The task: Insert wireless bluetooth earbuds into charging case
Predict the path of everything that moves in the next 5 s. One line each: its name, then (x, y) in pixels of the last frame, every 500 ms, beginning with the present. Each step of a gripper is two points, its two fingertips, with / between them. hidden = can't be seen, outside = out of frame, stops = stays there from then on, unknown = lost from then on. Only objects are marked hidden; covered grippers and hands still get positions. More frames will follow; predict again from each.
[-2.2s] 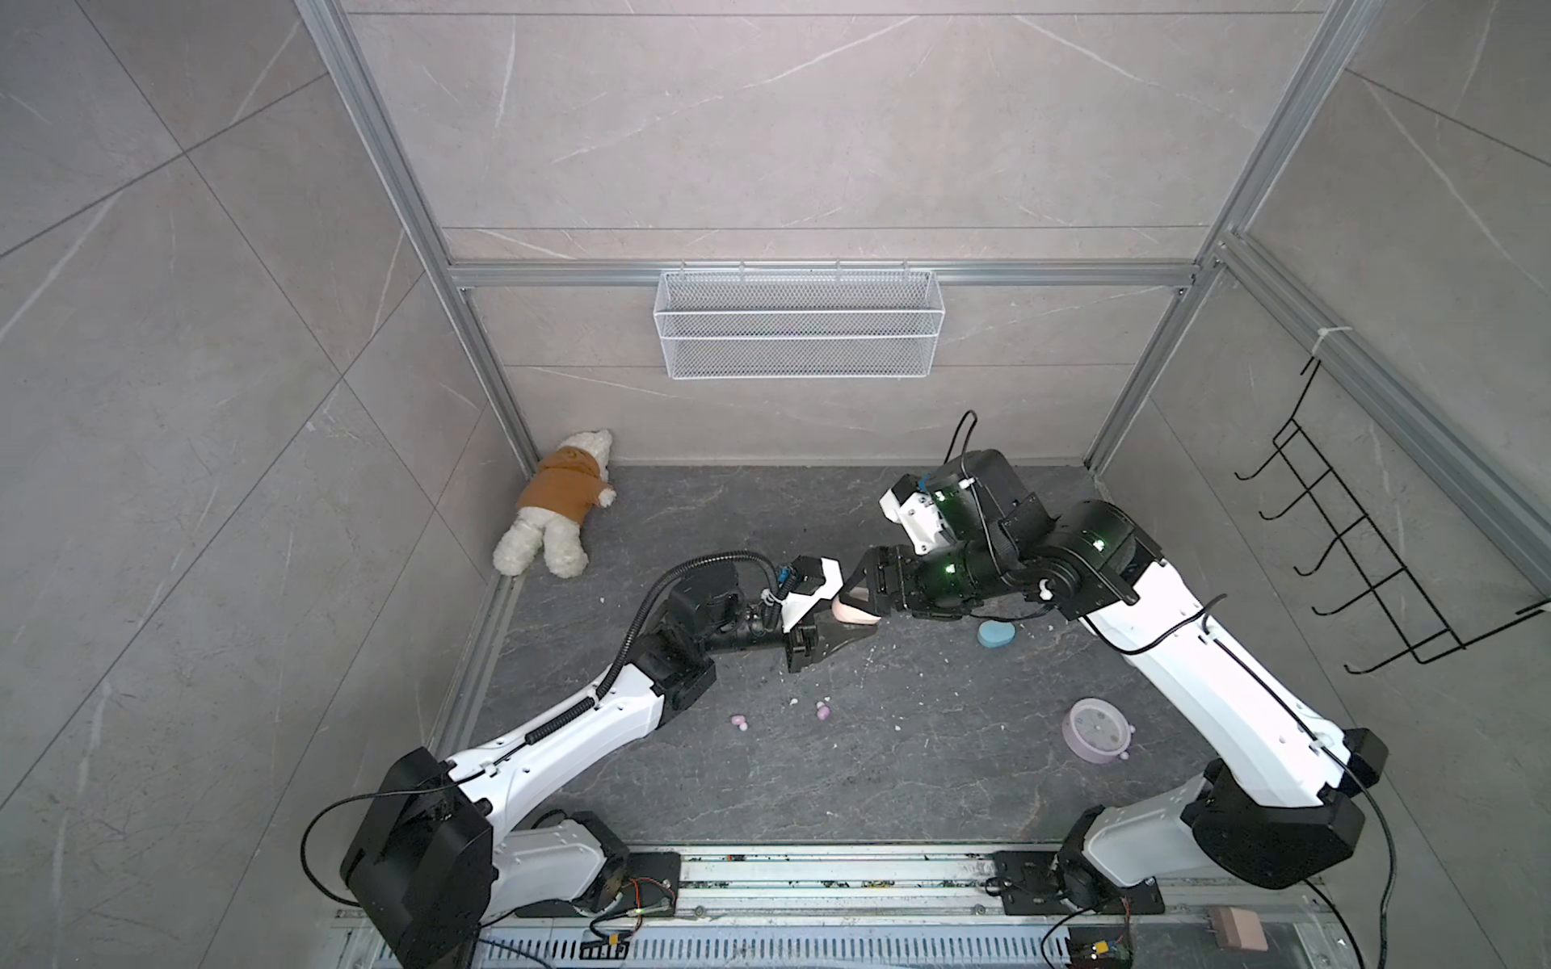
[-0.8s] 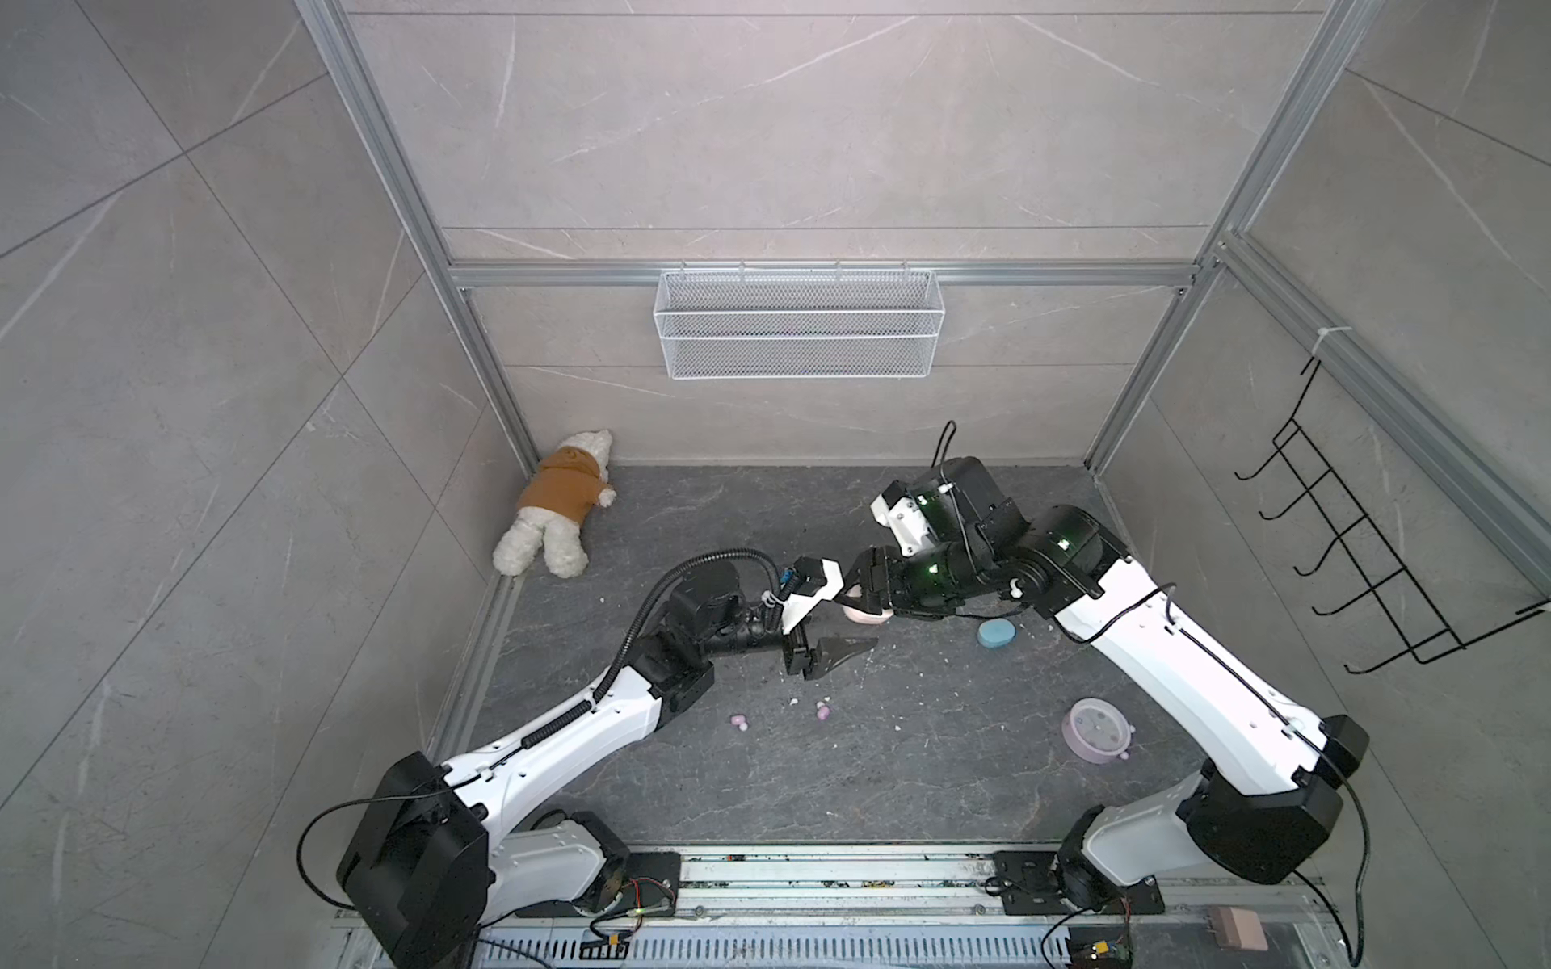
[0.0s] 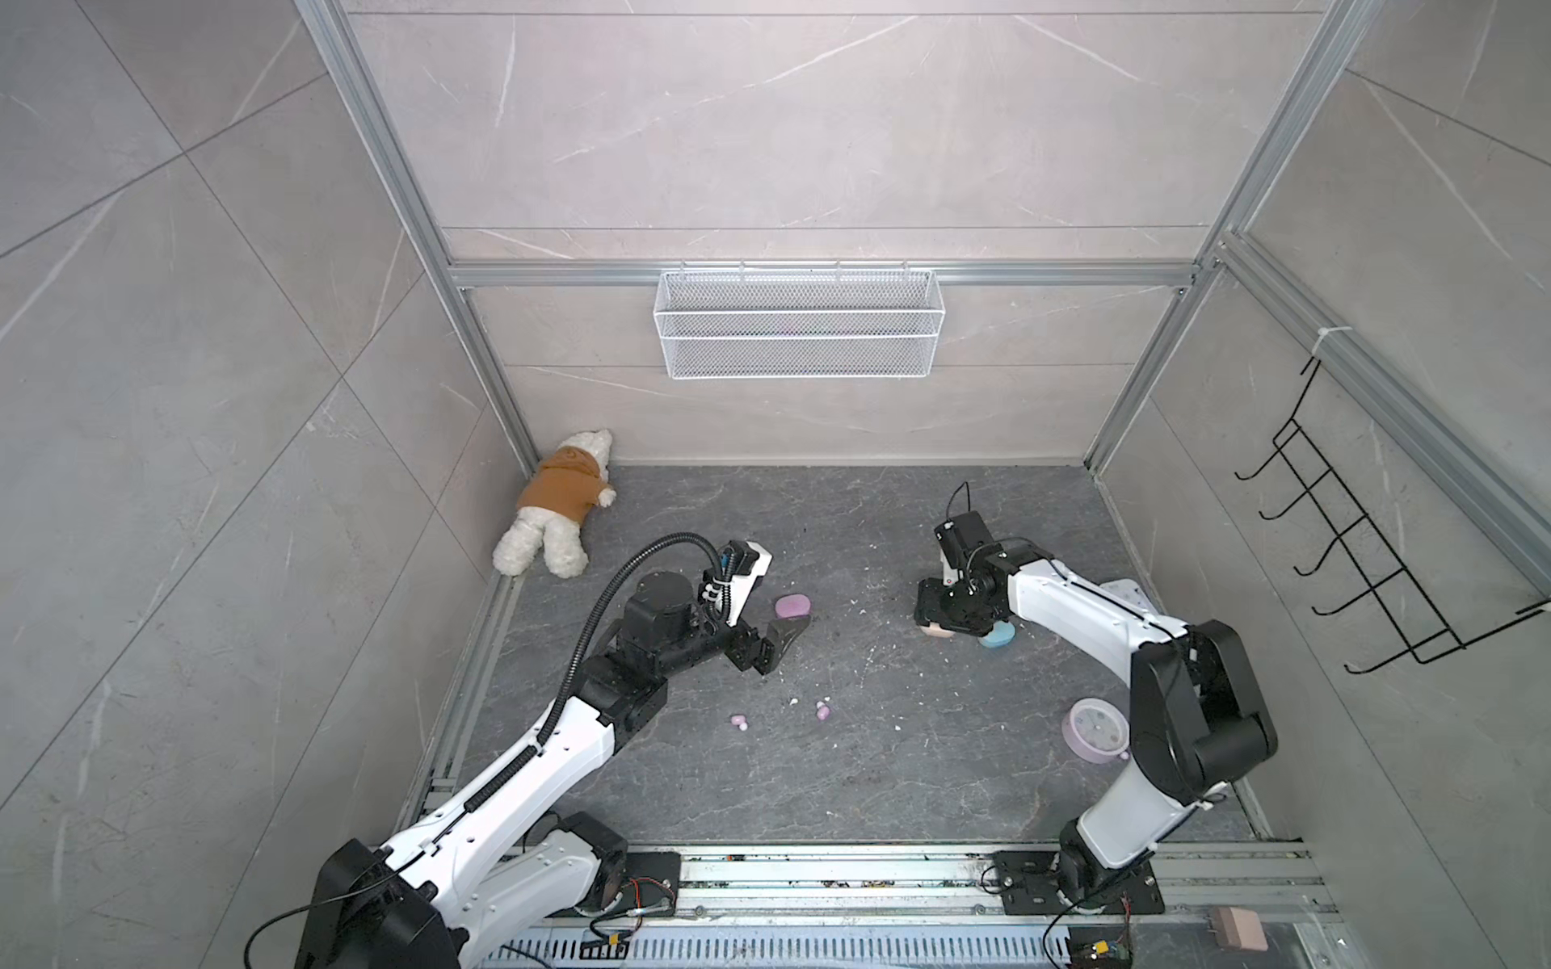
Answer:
pink earbud case: (792, 606) (792, 606) (792, 606) (792, 606) (792, 606) (792, 606) (793, 607) (809, 604) (831, 598) hidden (877, 637)
robot's left gripper: (764, 581)/(807, 621) (763, 581)/(807, 621) (759, 581)/(804, 620) (675, 580)/(726, 589) (669, 598)/(717, 598) (669, 598)/(717, 598) (669, 597)/(717, 597) (672, 601)/(720, 603) (757, 612)/(799, 653) (849, 607)/(872, 667) (872, 603)/(888, 663)
robot's right gripper: (917, 616)/(952, 623) (924, 619)/(958, 626) (918, 618)/(964, 627) (843, 578)/(896, 578) (766, 602)/(817, 591) (765, 609)/(812, 595) (776, 611)/(809, 600) (782, 608)/(814, 598) (834, 607)/(872, 599) (867, 628)/(905, 624) (866, 633)/(903, 630)

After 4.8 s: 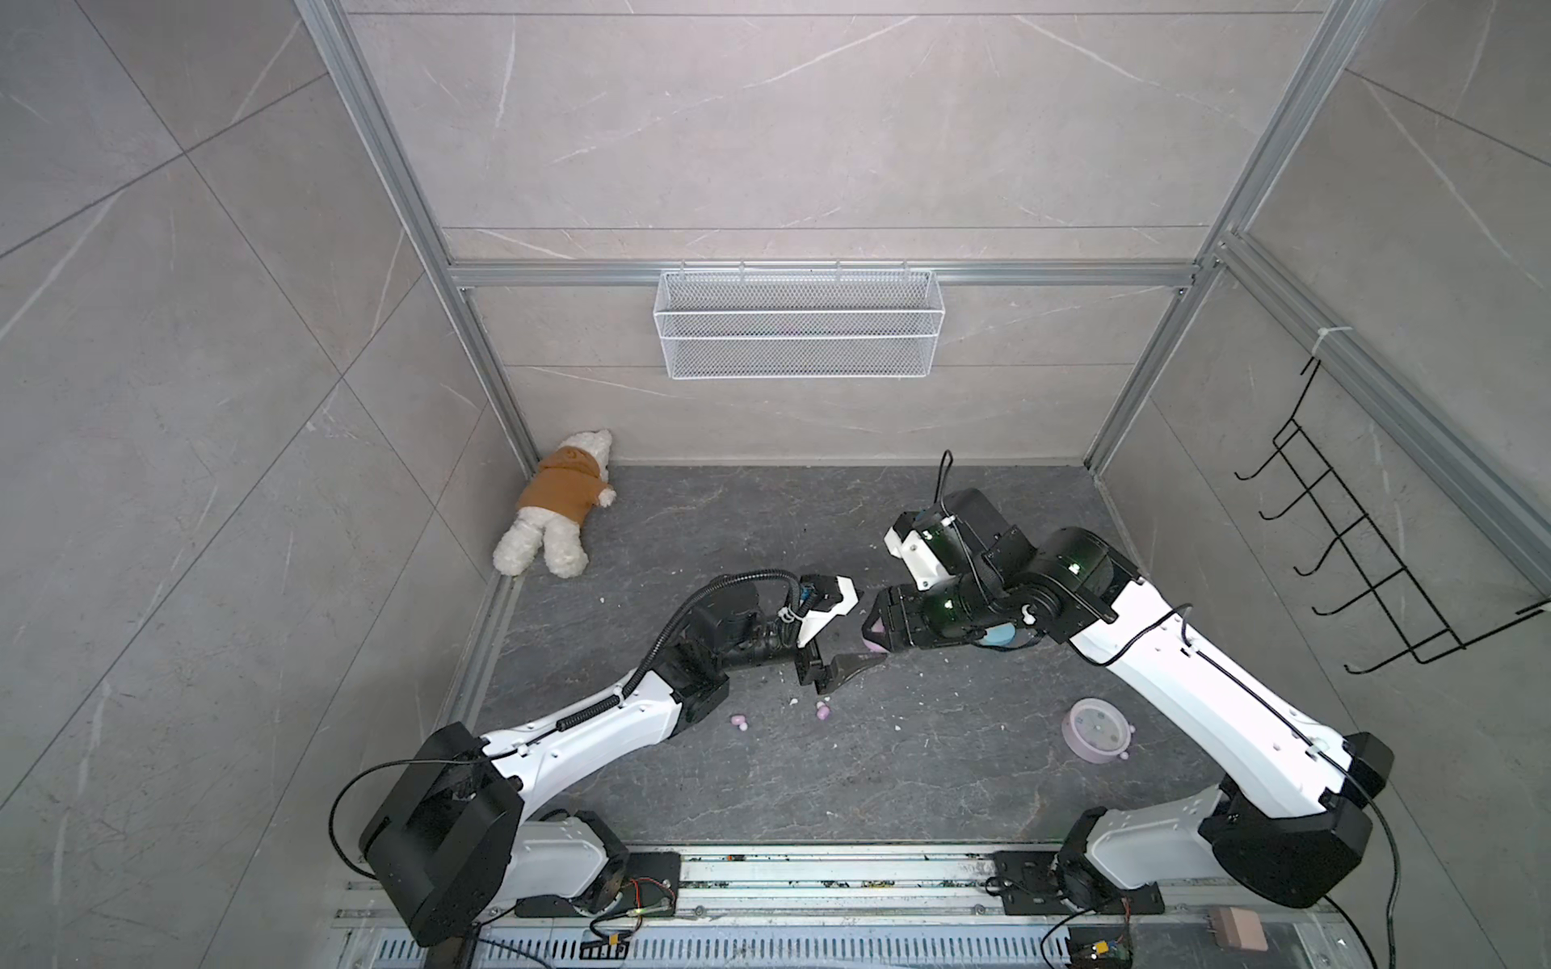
pink earbud case: (880, 637) (873, 634) (869, 632) (868, 632) (866, 632) (865, 632) (863, 636) (857, 635) (848, 635) stops
robot's left gripper: (864, 597)/(884, 658) (877, 612)/(889, 665) (884, 619)/(891, 657) (884, 622)/(891, 653) (885, 622)/(893, 659) (886, 624)/(892, 655) (885, 622)/(892, 653) (877, 628)/(884, 659) (862, 631)/(868, 660) (865, 648)/(868, 676) (863, 647)/(866, 675)
robot's right gripper: (866, 633)/(904, 629) (860, 628)/(898, 625) (856, 628)/(893, 625) (856, 628)/(893, 626) (853, 629)/(889, 627) (851, 628)/(887, 627) (848, 627)/(895, 625) (862, 629)/(921, 625) (890, 648)/(940, 615) (861, 671)/(898, 614) (851, 662)/(889, 607)

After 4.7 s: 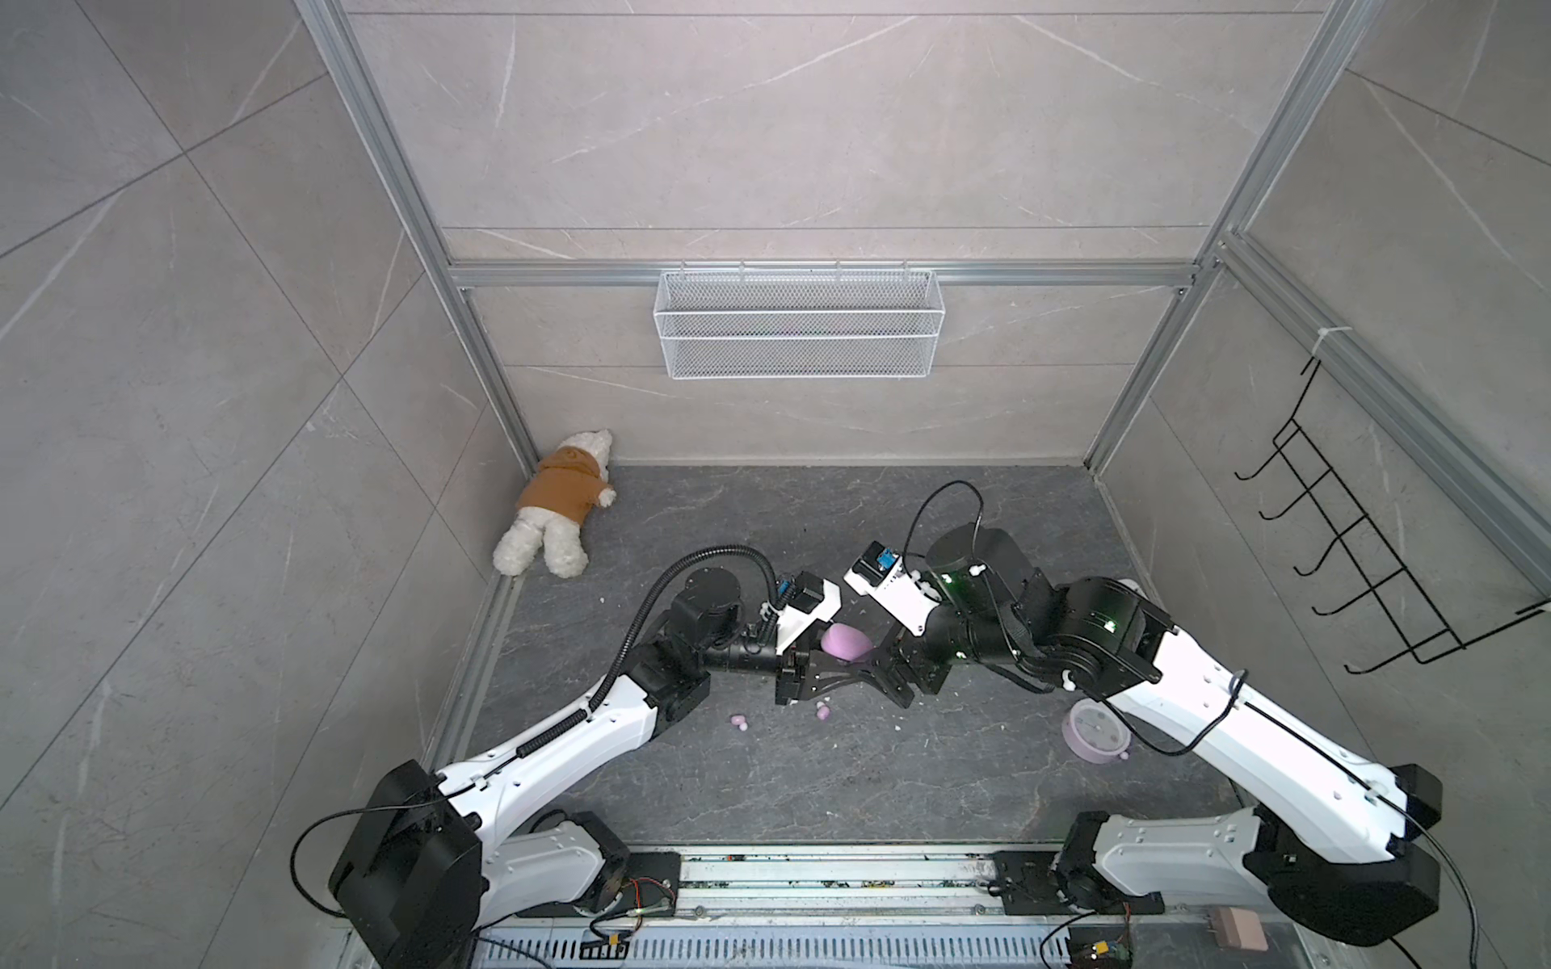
pink earbud case: (846, 642) (843, 643) (841, 642) (841, 637) (796, 599) (766, 579) (752, 568) (742, 560) stops
pink earbud: (822, 710) (822, 710) (822, 710) (822, 710) (822, 710) (822, 710) hidden hidden (802, 710) hidden (788, 707)
robot's left gripper: (865, 647)/(868, 675) (863, 648)/(866, 675) (860, 652)/(863, 679) (858, 650)/(861, 679) (811, 606)/(822, 631) (777, 582)/(791, 606) (752, 566)/(769, 587) stops
robot's right gripper: (850, 668)/(887, 611) (852, 658)/(892, 603) (862, 635)/(907, 583) (861, 629)/(910, 578) (863, 674)/(915, 643) (824, 715)/(871, 709) (798, 716)/(838, 719) (784, 709)/(821, 714) (775, 695)/(812, 699) (782, 719)/(816, 719) (751, 700)/(785, 701)

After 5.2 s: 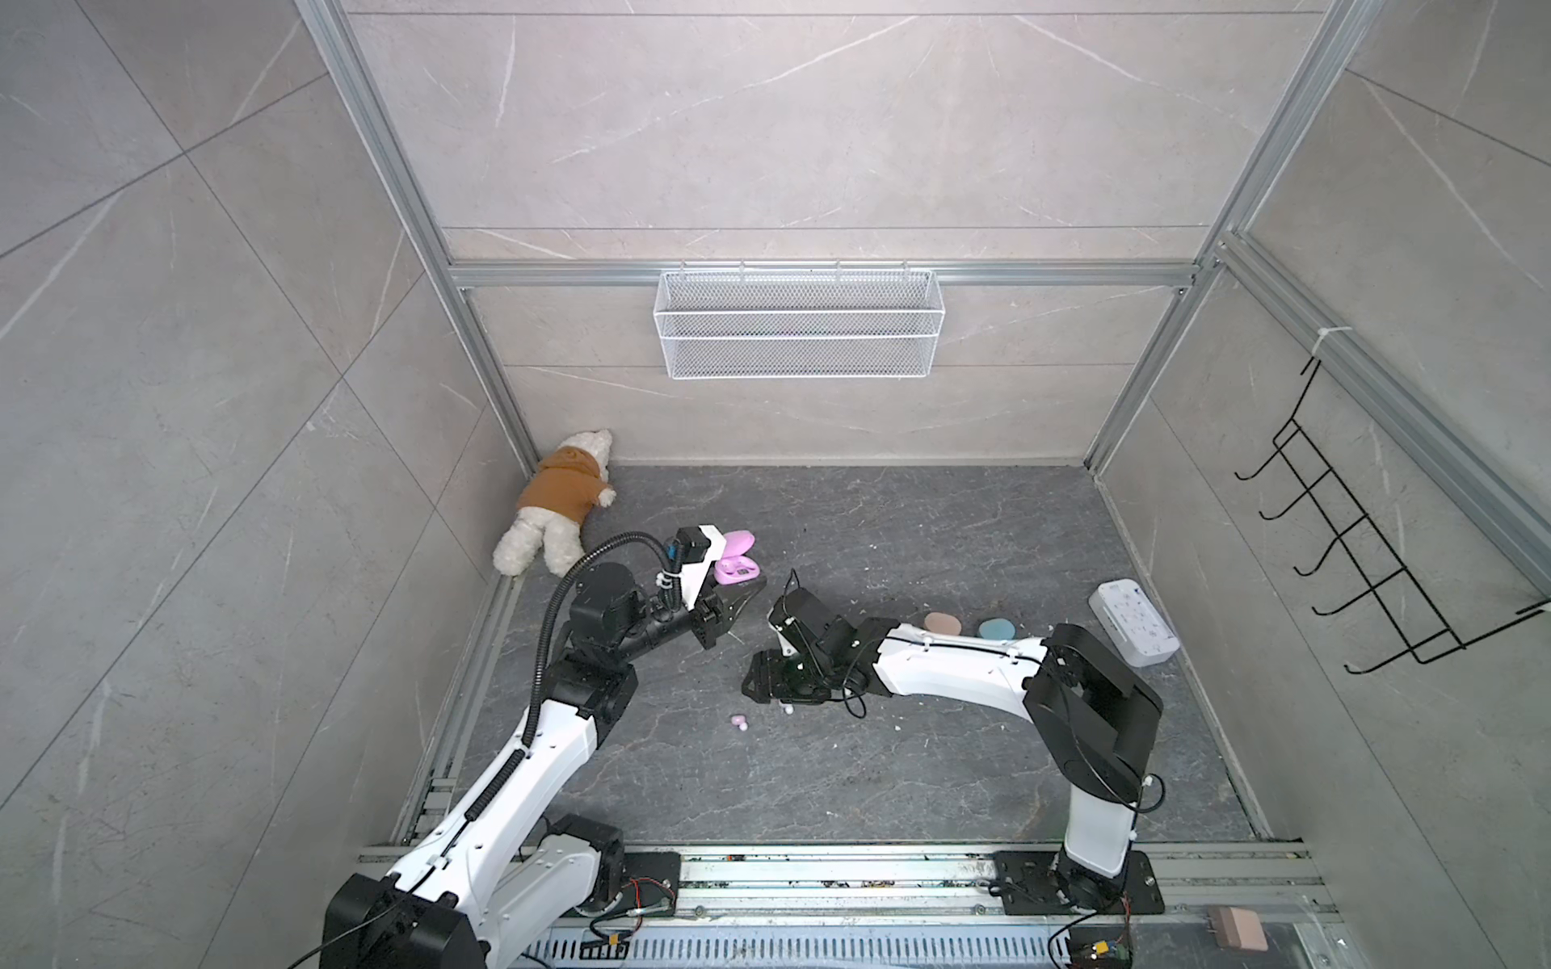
pink earbud case: (734, 557) (732, 555) (707, 543) stops
pink earbud: (788, 707) (788, 707) hidden hidden hidden hidden hidden hidden (872, 695) (870, 695) hidden
robot's left gripper: (747, 561)/(764, 581) (744, 559)/(762, 579) (720, 549)/(739, 566) (705, 539)/(725, 554) stops
robot's right gripper: (743, 690)/(777, 692) (767, 690)/(802, 687) (776, 695)/(812, 685) (789, 703)/(826, 689) (841, 687)/(879, 677) (819, 684)/(858, 676) (814, 691)/(852, 679) (887, 711)/(926, 705) (858, 684)/(898, 689) (829, 694)/(864, 697) (817, 701)/(852, 701)

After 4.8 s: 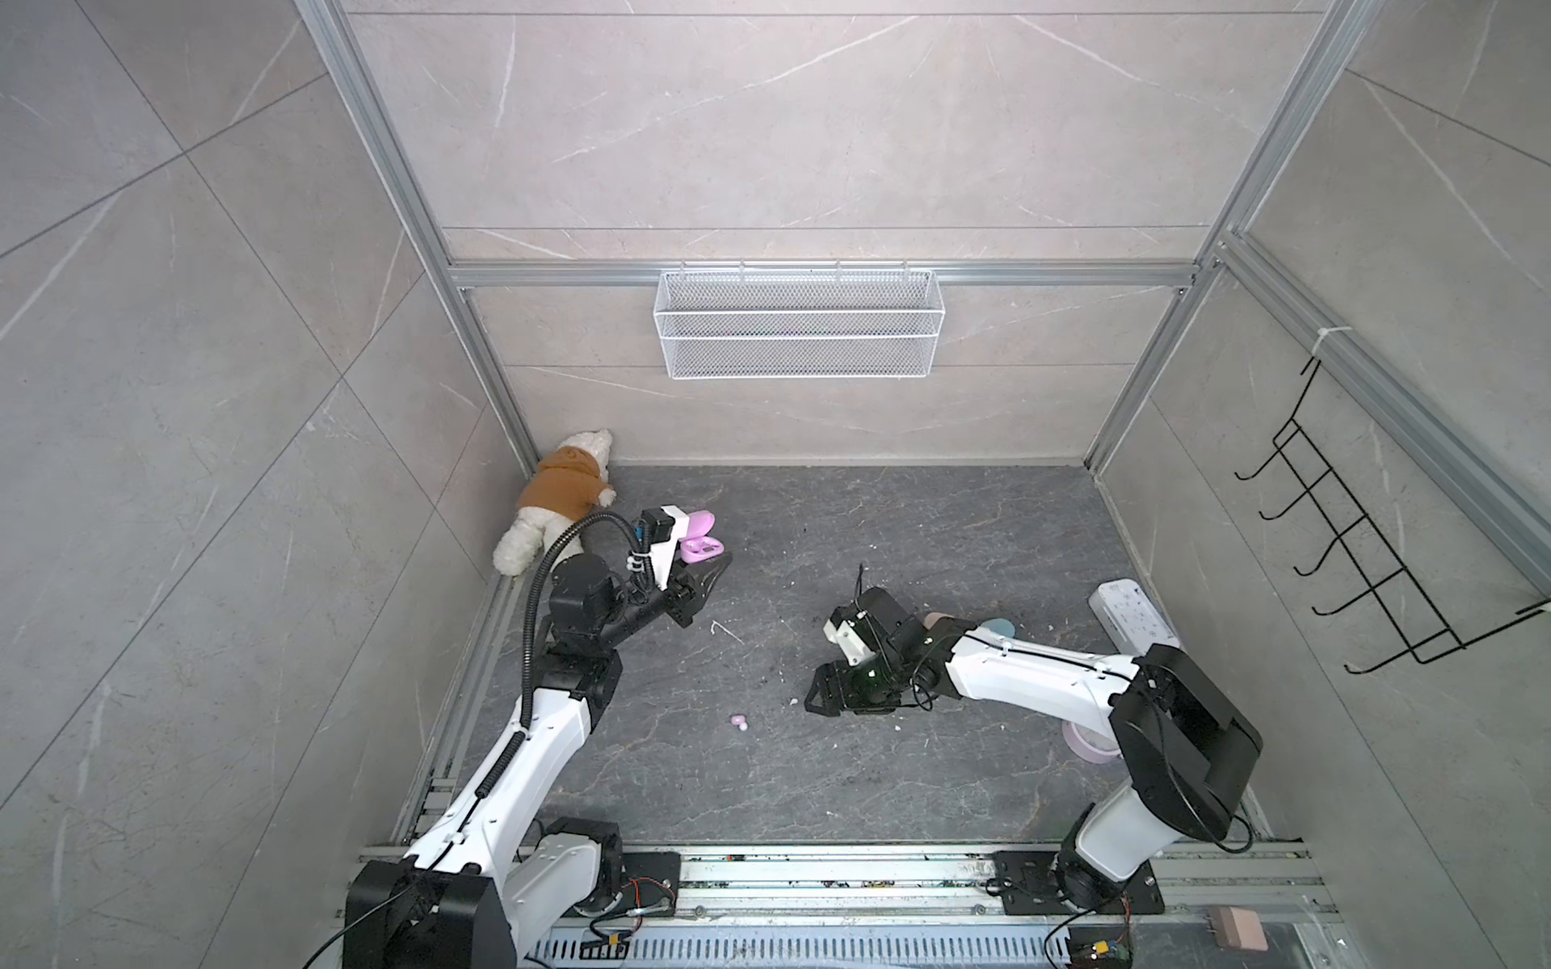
robot's right gripper: (807, 707)/(842, 706) (818, 689)/(852, 691) (788, 696)/(823, 700) (766, 680)/(801, 683) (791, 692)/(828, 696) (762, 682)/(798, 684) (776, 681)/(811, 682) (775, 693)/(809, 700) (765, 687)/(799, 694) (776, 687)/(809, 687) (780, 688)/(803, 688)

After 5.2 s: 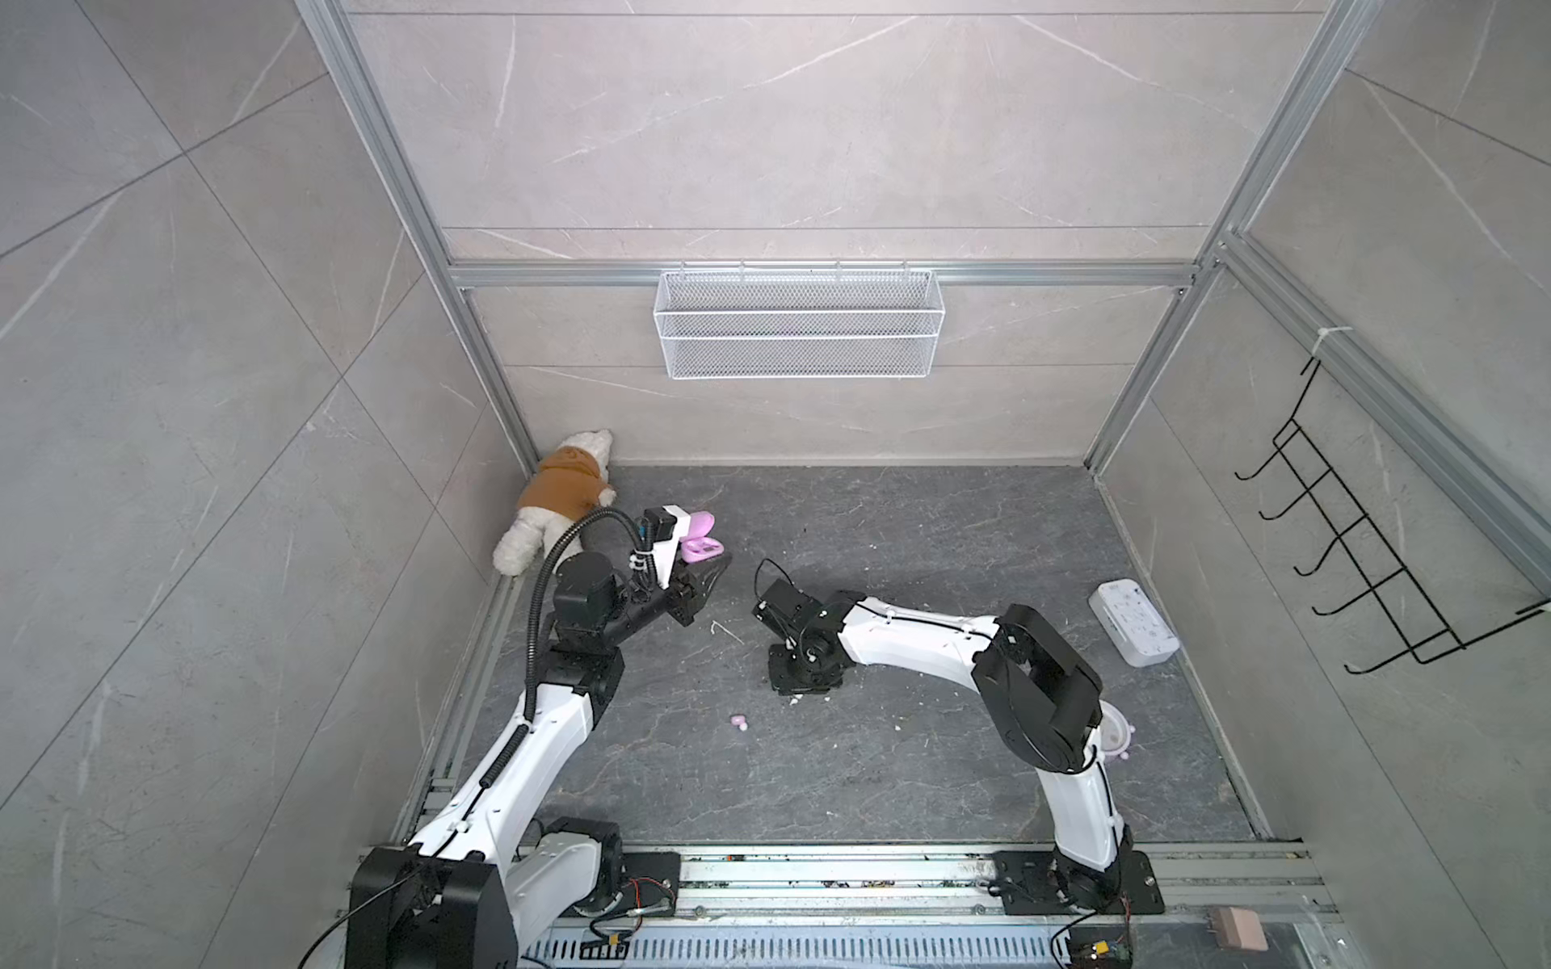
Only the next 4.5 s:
pink earbud case: (700, 538) (700, 538) (732, 548) (784, 553) (820, 550) (836, 552) (845, 558) stops
pink earbud: hidden hidden hidden (866, 609) (879, 572) (876, 568) (869, 569) (863, 578) stops
robot's left gripper: (710, 542)/(729, 557) (711, 543)/(730, 558) (739, 555)/(756, 572) (794, 560)/(807, 579) (848, 561)/(856, 587) (865, 560)/(871, 588) (870, 567)/(875, 596) (872, 570)/(877, 600) stops
robot's right gripper: (781, 687)/(799, 686) (788, 689)/(799, 688) (811, 667)/(821, 668) (865, 595)/(873, 598) (877, 550)/(881, 550) (872, 548)/(874, 548) (865, 553)/(867, 553) (856, 562)/(858, 562) stops

